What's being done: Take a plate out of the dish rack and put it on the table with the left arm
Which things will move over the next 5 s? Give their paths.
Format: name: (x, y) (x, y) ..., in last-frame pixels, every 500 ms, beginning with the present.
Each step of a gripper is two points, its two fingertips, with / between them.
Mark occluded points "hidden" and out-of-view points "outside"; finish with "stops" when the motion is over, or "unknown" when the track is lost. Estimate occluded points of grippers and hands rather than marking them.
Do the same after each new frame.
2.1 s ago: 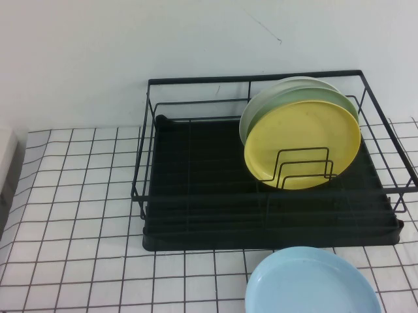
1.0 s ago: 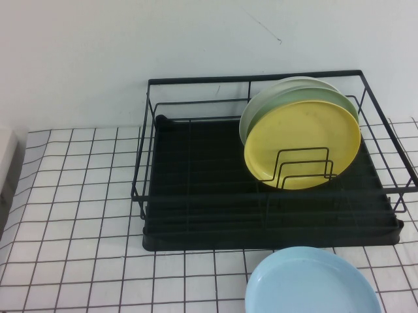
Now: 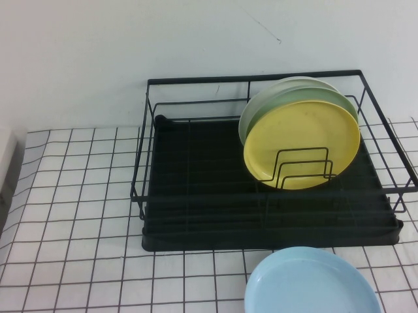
yellow plate: (302, 145) (302, 145) (302, 145) (302, 145) (302, 145) (302, 145) (300, 143) (322, 96) (324, 163) (334, 264) (324, 274)
robot's left gripper: outside (53, 266)/(53, 266) (140, 161)/(140, 161) (244, 107)/(244, 107) (277, 94)/(289, 112) (279, 101)/(289, 118) (282, 101)/(284, 105) (302, 32)/(306, 36) (299, 109)/(304, 111) (313, 225)/(318, 228) (293, 217)/(297, 219)

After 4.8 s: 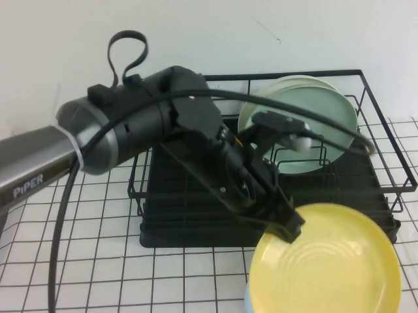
yellow plate: (325, 272) (324, 277) (315, 284) (320, 286) (319, 287) (315, 291) (315, 301) stops
robot's left gripper: (303, 224)/(308, 226) (296, 235)/(301, 236) (290, 244)/(295, 245) (308, 244)/(312, 247) (307, 244)/(312, 248) (290, 234)/(308, 248) (299, 219)/(310, 228) (292, 205)/(292, 206) (187, 257)/(187, 257) outside (24, 259)/(25, 259)

